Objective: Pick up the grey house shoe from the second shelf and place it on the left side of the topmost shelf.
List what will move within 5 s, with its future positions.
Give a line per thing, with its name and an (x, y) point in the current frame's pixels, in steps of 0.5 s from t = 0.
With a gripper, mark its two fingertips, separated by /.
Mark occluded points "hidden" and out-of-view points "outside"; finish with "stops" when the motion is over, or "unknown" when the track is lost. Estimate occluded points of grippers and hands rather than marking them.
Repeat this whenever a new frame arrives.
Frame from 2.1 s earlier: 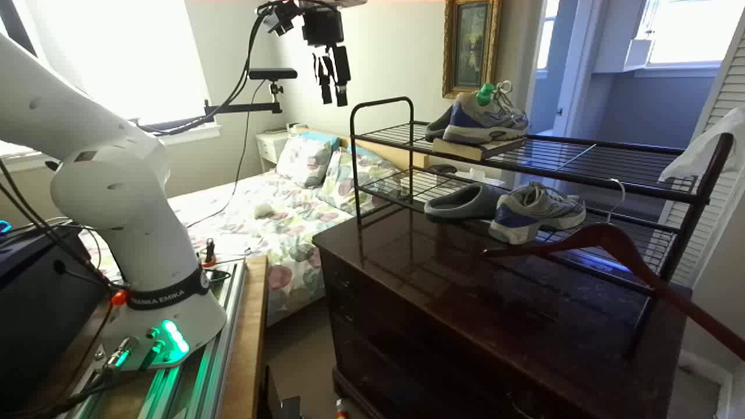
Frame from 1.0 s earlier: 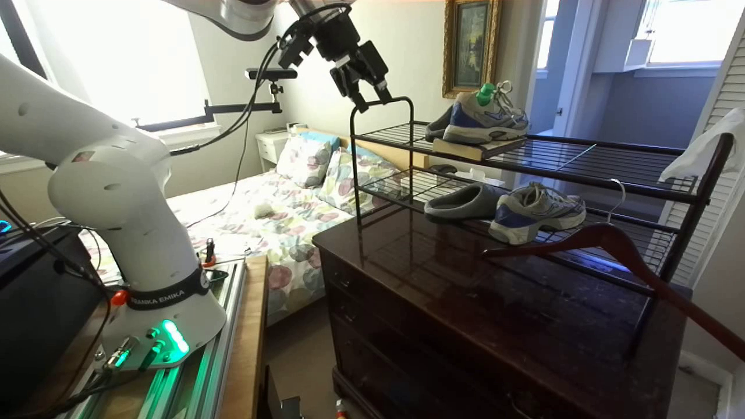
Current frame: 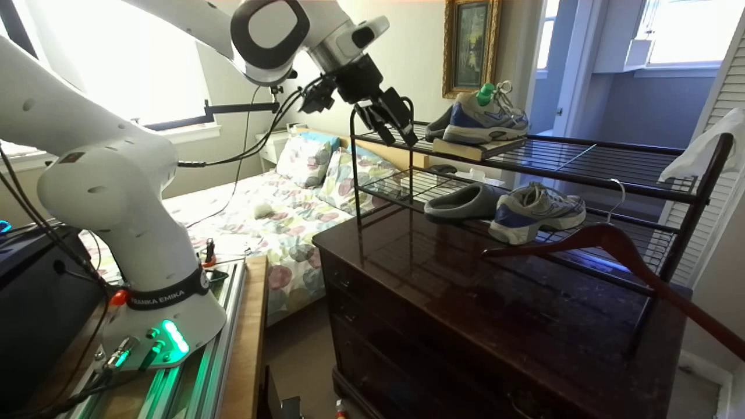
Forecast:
gripper: (414, 144)/(394, 144) (436, 189)/(415, 181) (447, 204)/(427, 194) (457, 213)/(438, 199) (466, 203)/(447, 190) (453, 210)/(437, 197) (458, 202)/(440, 191) (461, 196)/(444, 185) (462, 208)/(447, 196) (467, 194)/(450, 183) (464, 187)/(448, 179)

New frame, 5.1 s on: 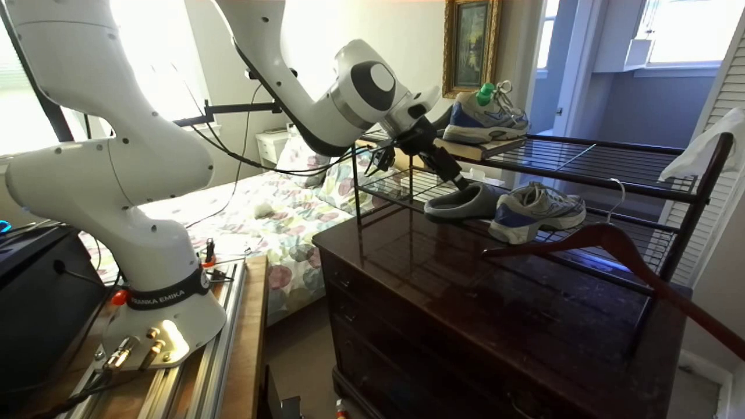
grey house shoe: (466, 203) (466, 203) (466, 204) (466, 203) (467, 203) (468, 203) (467, 202) (457, 202) (438, 204) (421, 203) (406, 192)
gripper: (464, 188)/(448, 180) (461, 200)/(446, 192) (461, 224)/(448, 214) (471, 222)/(457, 213) (471, 210)/(454, 203) (469, 215)/(452, 209) (463, 214)/(454, 211) (448, 213)/(446, 212) (414, 214)/(413, 213) (409, 210)/(407, 209) (405, 193)/(403, 193)

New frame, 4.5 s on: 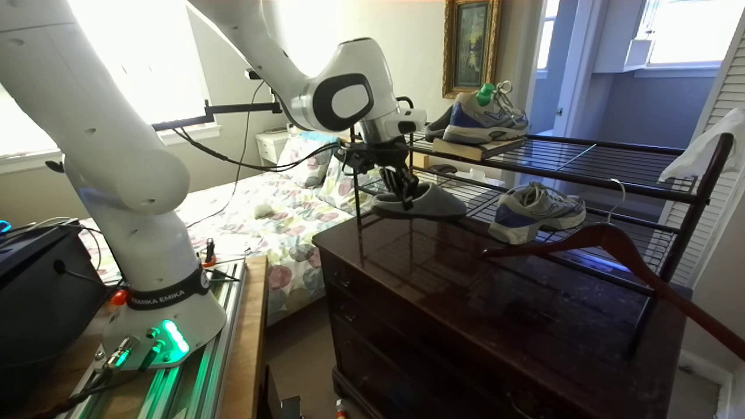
grey house shoe: (420, 203) (405, 191) (390, 180) (376, 166) (370, 140) (379, 120) (392, 99) (401, 82) (406, 80) (409, 77) (416, 72)
gripper: (409, 209)/(407, 208) (404, 192)/(402, 192) (391, 164)/(389, 164) (383, 145)/(380, 145) (371, 117)/(369, 117) (385, 97)/(383, 98) (399, 78)/(396, 78) (408, 57)/(405, 57) (409, 58)/(407, 58) (411, 56)/(409, 56) (422, 51)/(420, 51)

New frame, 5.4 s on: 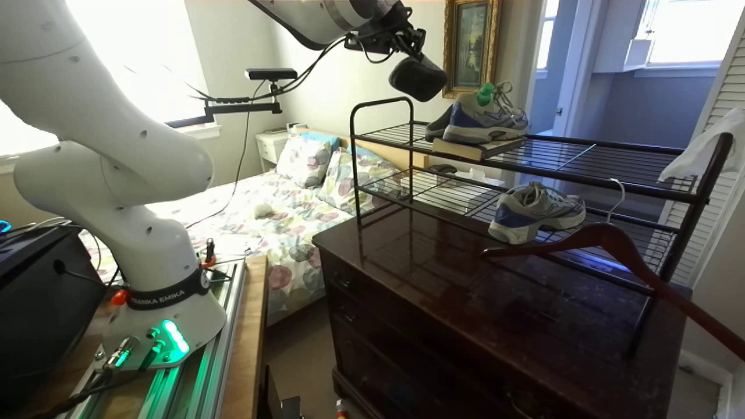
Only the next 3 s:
grey house shoe: (419, 77) (425, 86) (429, 95) (426, 101) (423, 107) (422, 111) (421, 116)
gripper: (421, 59)/(419, 59) (429, 69)/(427, 69) (432, 76)/(430, 76) (432, 79)/(430, 79) (423, 90)/(421, 90) (417, 116)/(413, 114) (421, 98)/(406, 93)

